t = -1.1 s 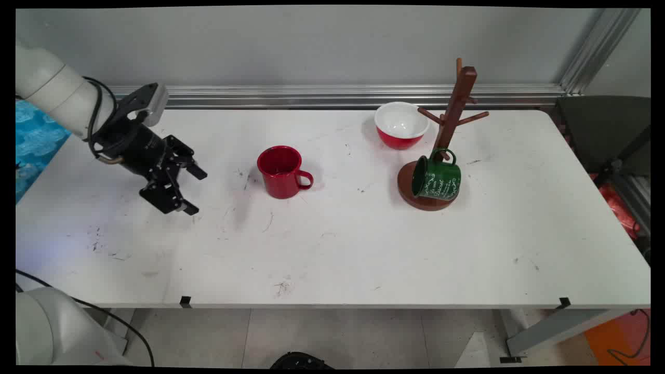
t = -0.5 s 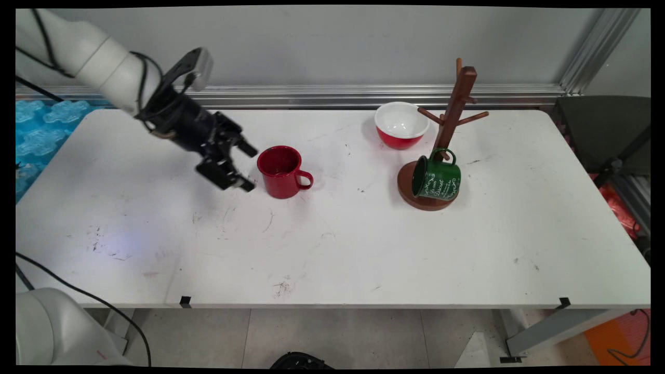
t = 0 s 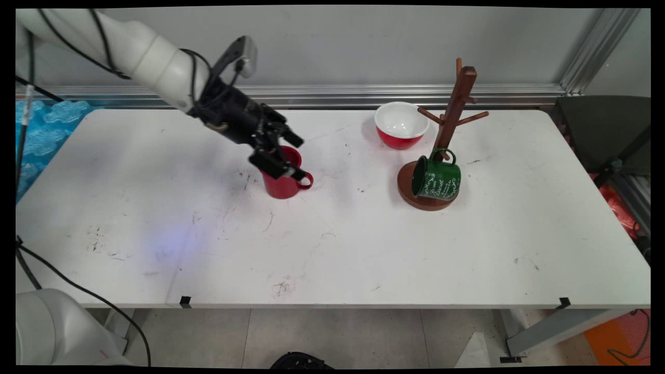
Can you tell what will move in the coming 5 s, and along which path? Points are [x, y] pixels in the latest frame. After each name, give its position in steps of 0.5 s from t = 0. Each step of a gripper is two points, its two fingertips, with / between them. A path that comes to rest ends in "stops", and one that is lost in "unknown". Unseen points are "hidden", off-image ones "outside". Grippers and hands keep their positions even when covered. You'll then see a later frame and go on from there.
black two-finger gripper: [309, 182]/[302, 143] [341, 176]/[336, 144] [372, 178]/[363, 146] [391, 183]/[381, 152] [405, 188]/[395, 158] [416, 190]/[405, 162] [424, 191]/[414, 165] [429, 192]/[420, 168] [434, 192]/[425, 171] [434, 189]/[428, 175] [435, 187]/[431, 180]

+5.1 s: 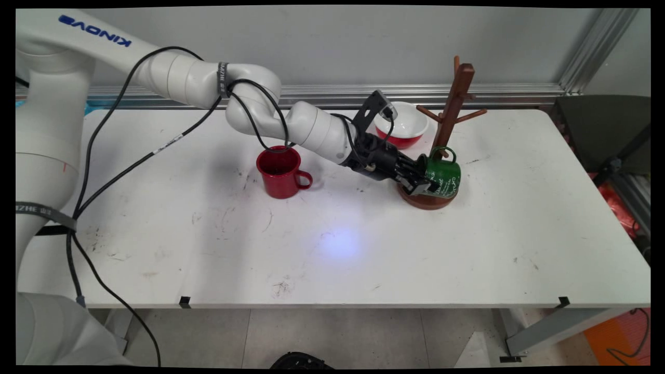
green mug with white lettering: [439, 176] [439, 175] [441, 173] [425, 174] [391, 178] [339, 189] [297, 190] [272, 193] [262, 201] [266, 207] [271, 210]
black two-finger gripper: [435, 187]/[431, 181] [437, 187]/[432, 180] [437, 185]/[433, 179] [420, 185]/[417, 179] [384, 191]/[382, 184] [327, 202]/[328, 194] [284, 202]/[287, 195] [259, 203]/[262, 197] [249, 212]/[253, 206] [253, 219]/[257, 213] [259, 222]/[263, 216]

